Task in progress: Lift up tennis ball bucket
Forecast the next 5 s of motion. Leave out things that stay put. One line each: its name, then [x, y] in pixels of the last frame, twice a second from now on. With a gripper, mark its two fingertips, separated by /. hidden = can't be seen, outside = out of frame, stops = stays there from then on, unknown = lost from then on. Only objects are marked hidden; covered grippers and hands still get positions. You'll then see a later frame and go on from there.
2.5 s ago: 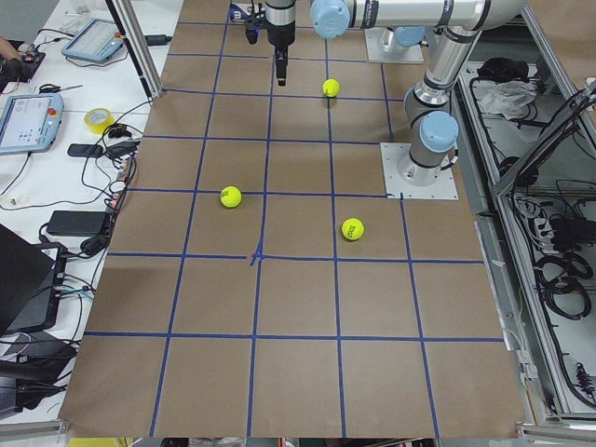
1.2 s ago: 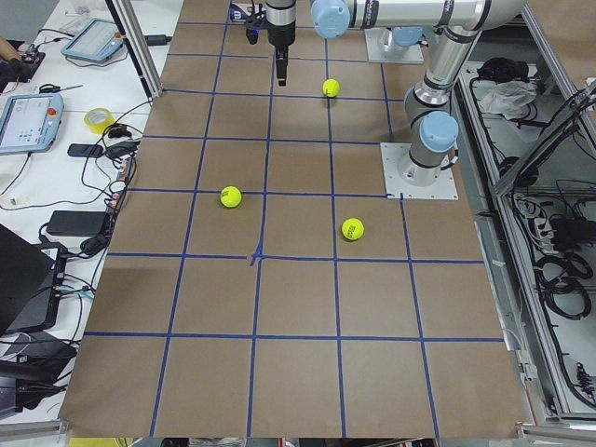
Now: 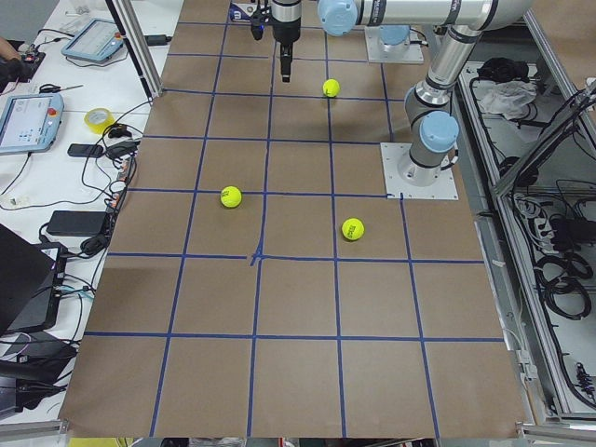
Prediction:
white and blue tennis ball can: [249, 13] [249, 13] [249, 13] [249, 13] [249, 13] [249, 13] [248, 13] [247, 14] [244, 18] [240, 22] [240, 37]
robot's left gripper: [286, 83]/[287, 64] [286, 83]/[287, 63] [287, 82]/[288, 63] [288, 82]/[288, 63] [288, 82]/[289, 62] [289, 82]/[290, 62] [289, 83]/[289, 64] [287, 87]/[288, 67] [285, 95]/[288, 75] [285, 101]/[286, 81] [285, 104]/[286, 83]
robot's right gripper: [253, 6]/outside [251, 17]/[254, 6] [251, 22]/[254, 12] [252, 24]/[255, 14] [253, 26]/[256, 15] [253, 26]/[256, 16] [253, 25]/[255, 17] [254, 24]/[253, 16] [250, 27]/[243, 19] [249, 35]/[238, 29] [249, 51]/[234, 46]

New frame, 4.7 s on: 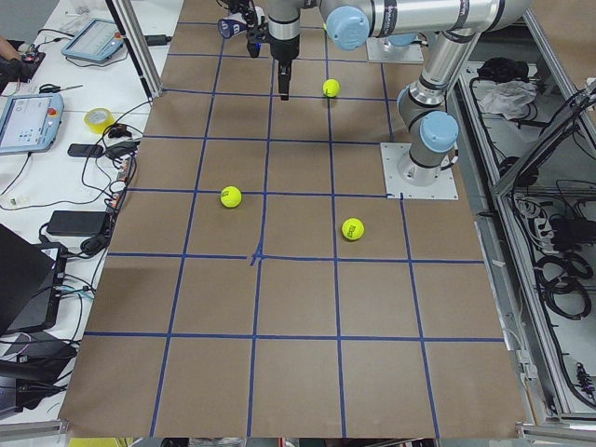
white and blue tennis ball can: [238, 24] [241, 47] [245, 66] [249, 78] [254, 90] [255, 97] [257, 102] stops
robot's left gripper: [285, 103]/[286, 82] [285, 104]/[286, 83] [285, 104]/[286, 83] [285, 104]/[286, 83] [285, 104]/[286, 83] [285, 104]/[286, 83] [285, 104]/[286, 83] [285, 104]/[286, 83] [284, 105]/[287, 84] [277, 105]/[279, 81] [261, 110]/[263, 85]
robot's right gripper: [249, 41]/[236, 35] [251, 59]/[235, 55] [255, 80]/[237, 77] [261, 94]/[243, 91] [265, 102]/[247, 98] [267, 106]/[248, 102] [267, 108]/[247, 103] [264, 97]/[243, 89] [266, 54]/[246, 44] [281, 12]/[266, 2] outside

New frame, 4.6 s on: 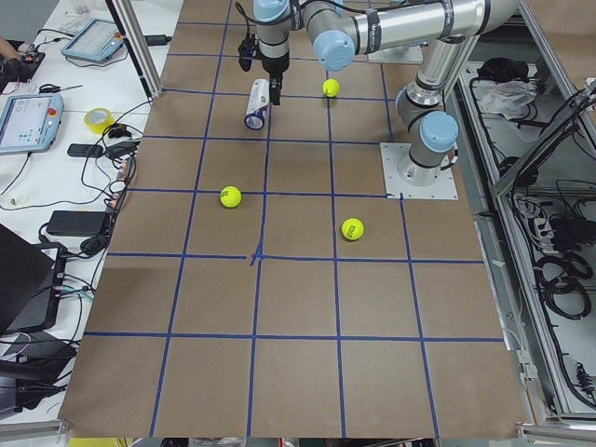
white and blue tennis ball can: [257, 104] [257, 104] [257, 104] [257, 104] [257, 104] [257, 104] [258, 102] [256, 100] [250, 94] [245, 93] [242, 98]
robot's left gripper: [275, 105]/[277, 81] [259, 111]/[261, 86] [251, 119]/[253, 94] [252, 124]/[253, 100] [254, 119]/[255, 95] [256, 121]/[256, 98] [256, 119]/[256, 98] [258, 114]/[258, 98] [252, 100]/[252, 100] [242, 88]/[242, 88] [234, 81]/[234, 81]
robot's right gripper: [283, 7]/outside outside outside outside stops

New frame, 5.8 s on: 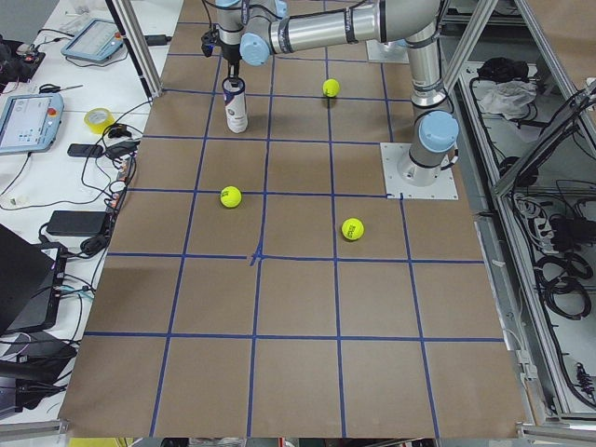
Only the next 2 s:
robot's left gripper: [235, 87]/[235, 87] [238, 90]/[239, 78] [240, 76]/[242, 58] [246, 68]/[248, 49] [266, 79]/[269, 60]

